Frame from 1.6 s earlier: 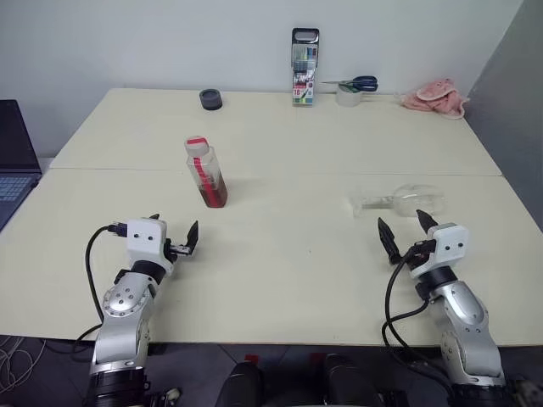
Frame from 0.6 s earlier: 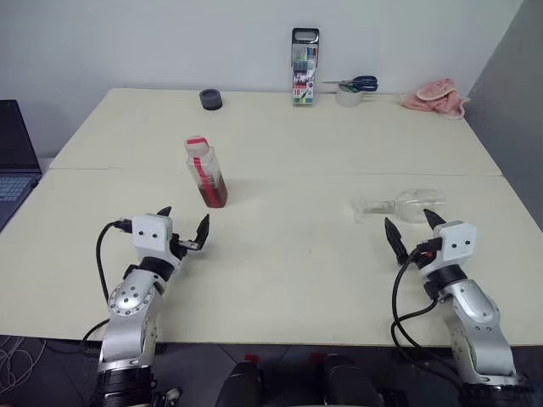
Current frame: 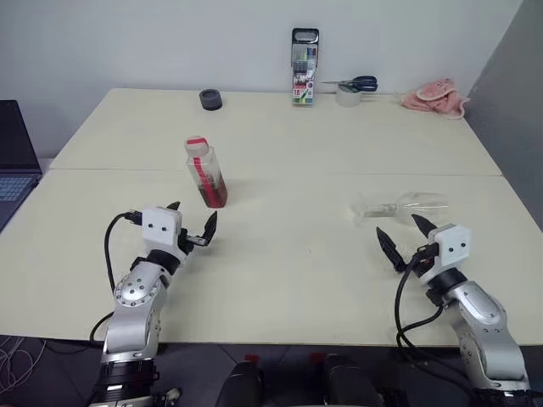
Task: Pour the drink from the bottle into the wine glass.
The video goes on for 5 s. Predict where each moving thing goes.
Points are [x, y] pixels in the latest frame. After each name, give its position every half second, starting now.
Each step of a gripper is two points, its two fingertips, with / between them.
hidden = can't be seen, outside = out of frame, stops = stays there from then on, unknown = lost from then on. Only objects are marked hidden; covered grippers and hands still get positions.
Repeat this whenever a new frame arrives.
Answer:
clear bottle with red stripe: [207, 176] [207, 176] [207, 176] [208, 176] [209, 177] [267, 198] [296, 215] [298, 215] [300, 219] [299, 214] [298, 207]
white bottle cap with red stripe: [197, 145] [197, 145] [197, 145] [198, 146] [200, 147] [262, 168] [296, 186] [300, 186] [305, 192] [303, 186] [301, 178]
left gripper: [180, 201]/[216, 210] [183, 184]/[220, 192] [186, 168]/[223, 174] [189, 160]/[222, 165] [195, 157]/[221, 160] [259, 175]/[280, 187] [293, 189]/[307, 212] [296, 188]/[310, 212] [305, 192]/[316, 220] [303, 187]/[315, 215] [300, 180]/[313, 206]
right gripper: [377, 226]/[411, 214] [352, 232]/[379, 209] [327, 237]/[346, 204] [322, 229]/[343, 197] [319, 223]/[341, 192] [312, 207]/[338, 175] [287, 193]/[316, 166] [286, 192]/[307, 170] [294, 203]/[298, 178] [290, 194]/[301, 170] [284, 180]/[306, 159]

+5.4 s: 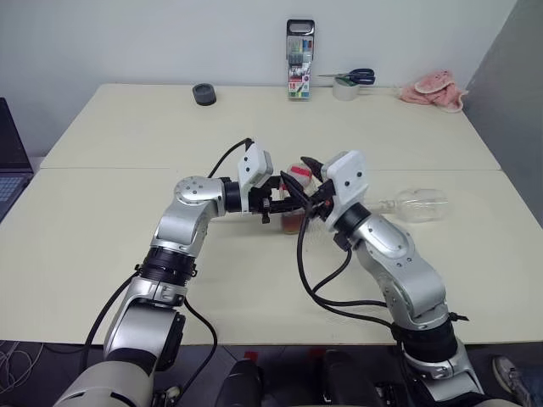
white bottle cap with red stripe: [300, 174] [300, 175] [301, 177] [302, 178] [304, 177] [306, 177] [304, 187] [294, 171] [294, 176] stops
left gripper: [299, 176]/[311, 201] [299, 177]/[312, 202] [299, 178]/[312, 203] [300, 180]/[313, 204] [301, 179]/[316, 203] [302, 179]/[316, 203] [304, 189]/[315, 215] [298, 176]/[308, 203] [298, 182]/[308, 208] stops
right gripper: [281, 172]/[301, 158] [285, 176]/[310, 155] [289, 179]/[319, 153] [281, 172]/[317, 148] [282, 169]/[319, 150] [284, 166]/[308, 155] [284, 194]/[292, 168] [287, 196]/[307, 153] [277, 179]/[306, 146] [280, 184]/[308, 149] [283, 190]/[311, 153]

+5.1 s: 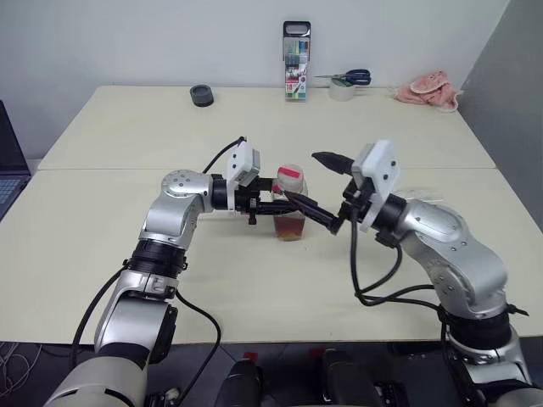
right gripper: [283, 192]/[311, 154] [278, 181]/[308, 148] [279, 181]/[309, 148] [281, 183]/[310, 150] [277, 190]/[303, 154] [275, 195]/[301, 158] [278, 189]/[304, 153] [281, 188]/[307, 154] [280, 194]/[306, 160] [284, 191]/[302, 167] [284, 189]/[302, 168]

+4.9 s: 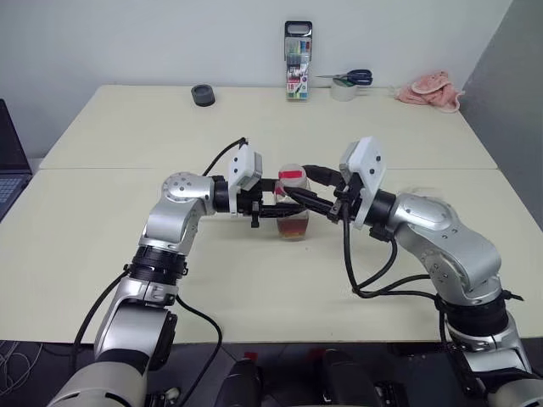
clear bottle with red stripe: [293, 205] [293, 211] [261, 190] [229, 168] [180, 163] [132, 173] [132, 172] [129, 173] [143, 170] [127, 178] [127, 178]
white bottle cap with red stripe: [292, 176] [294, 179] [275, 192] [255, 205] [237, 208] [237, 212] [237, 212] [235, 213] [243, 211] [232, 217] [232, 216]
left gripper: [298, 182]/[307, 209] [299, 187]/[308, 213] [260, 168]/[275, 186] [222, 150]/[242, 159] [167, 145]/[191, 149] [115, 154]/[139, 156] [110, 174]/[153, 174] [108, 209]/[153, 211] [216, 218]/[245, 242] [271, 220]/[279, 260] [269, 214]/[275, 253]
right gripper: [283, 188]/[301, 167] [285, 192]/[304, 172] [282, 202]/[299, 176] [279, 212]/[295, 181] [256, 215]/[271, 181] [232, 214]/[245, 179] [234, 219]/[247, 185] [266, 241]/[279, 211] [319, 249]/[347, 239] [367, 217]/[372, 225] [364, 187]/[370, 208]

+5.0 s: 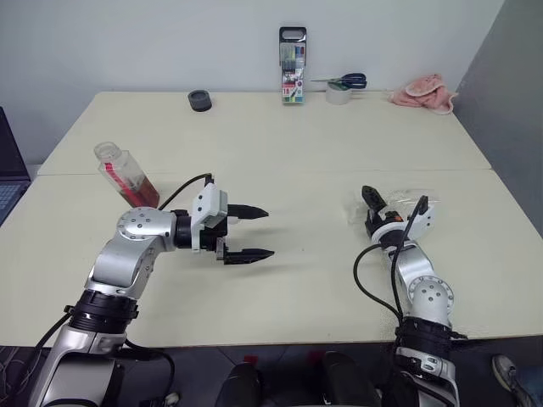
clear bottle with red stripe: [127, 178] [127, 178] [126, 179] [126, 178] [129, 177] [129, 176] [130, 176] [131, 176] [134, 175] [137, 173] [138, 173]
clear wine glass: [394, 205] [395, 192] [351, 180] [315, 182] [283, 178] [277, 178] [279, 178] [281, 178] [283, 178] [287, 178] [288, 178]
left gripper: [269, 214]/[275, 253] [270, 210]/[277, 248] [246, 216]/[263, 246] [215, 218]/[241, 240] [199, 213]/[228, 231] [205, 189]/[233, 214] [211, 175]/[240, 202] [186, 192]/[220, 210] [145, 216]/[183, 222] [130, 202]/[169, 207] [117, 187]/[158, 192]
right gripper: [364, 187]/[370, 208] [367, 192]/[371, 200] [331, 197]/[338, 196] [303, 200]/[310, 198] [277, 194]/[284, 192] [265, 198]/[283, 189] [264, 208]/[290, 188] [278, 229]/[296, 201] [283, 255]/[296, 217] [276, 260]/[288, 218] [270, 256]/[280, 212]

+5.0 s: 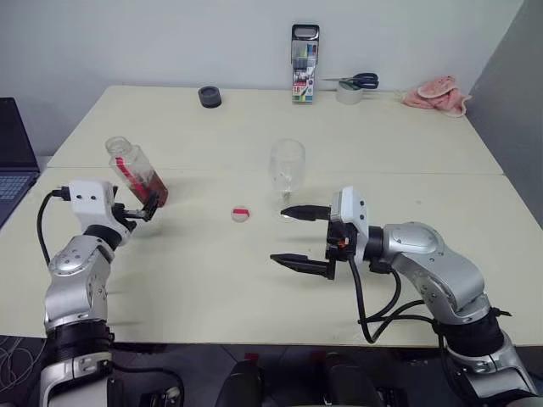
clear bottle with red stripe: [138, 173] [138, 173] [138, 173] [158, 169] [201, 150] [230, 135] [243, 122] [251, 109] [252, 105] [249, 102] [247, 99]
left gripper: [117, 187]/[158, 192] [113, 176]/[154, 181] [113, 164]/[152, 168] [143, 164]/[170, 166] [194, 146]/[212, 142] [231, 134]/[239, 120] [249, 124]/[255, 107] [254, 115]/[261, 96] [253, 111]/[261, 93] [251, 108]/[258, 90] [248, 105]/[256, 87]
right gripper: [270, 256]/[280, 212] [266, 254]/[276, 209] [265, 251]/[276, 206] [277, 232]/[294, 193] [294, 212]/[317, 177] [304, 193]/[331, 163] [304, 188]/[333, 160] [298, 190]/[328, 161] [295, 193]/[324, 165] [292, 195]/[321, 167] [288, 196]/[317, 169]

